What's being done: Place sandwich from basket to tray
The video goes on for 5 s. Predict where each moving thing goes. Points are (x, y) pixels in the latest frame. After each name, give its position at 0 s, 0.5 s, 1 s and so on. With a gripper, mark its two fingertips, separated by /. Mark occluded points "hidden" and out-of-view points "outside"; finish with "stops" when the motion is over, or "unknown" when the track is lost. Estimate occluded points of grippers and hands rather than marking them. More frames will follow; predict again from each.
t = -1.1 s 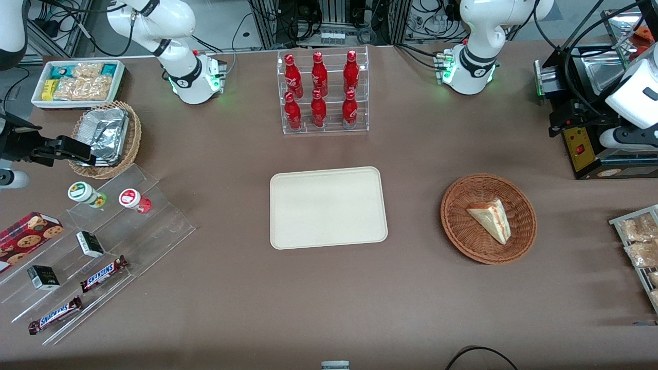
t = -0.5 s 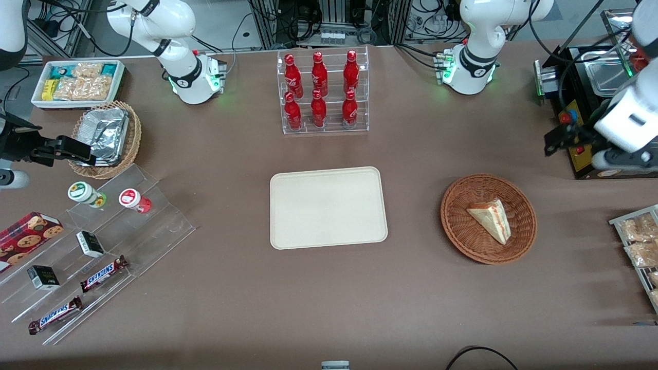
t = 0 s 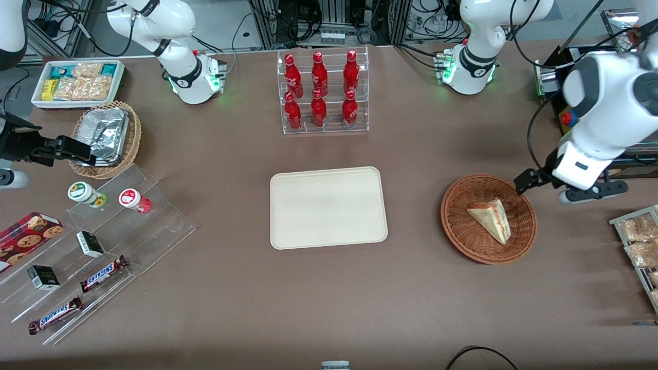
triangular sandwich: (492, 219) (492, 219) (492, 219) (492, 219) (491, 218) (471, 205) (423, 186) (361, 178) (338, 189) (327, 196) (326, 196)
gripper: (520, 191)/(553, 185) (498, 205)/(521, 191) (483, 213)/(504, 198) (484, 214)/(498, 204) (488, 214)/(494, 210) (477, 193)/(482, 191) (417, 167)/(423, 166) (358, 158)/(363, 158) (333, 174)/(337, 174) (324, 182)/(328, 182) (321, 184)/(329, 183)

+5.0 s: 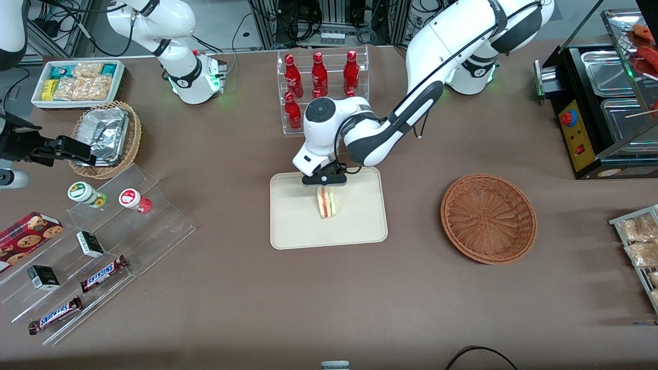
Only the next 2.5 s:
gripper: (321, 184)/(329, 183) (325, 185)/(353, 179) (363, 169)/(395, 158) (413, 156)/(450, 147) (501, 135)/(544, 131) (557, 129)/(601, 128)

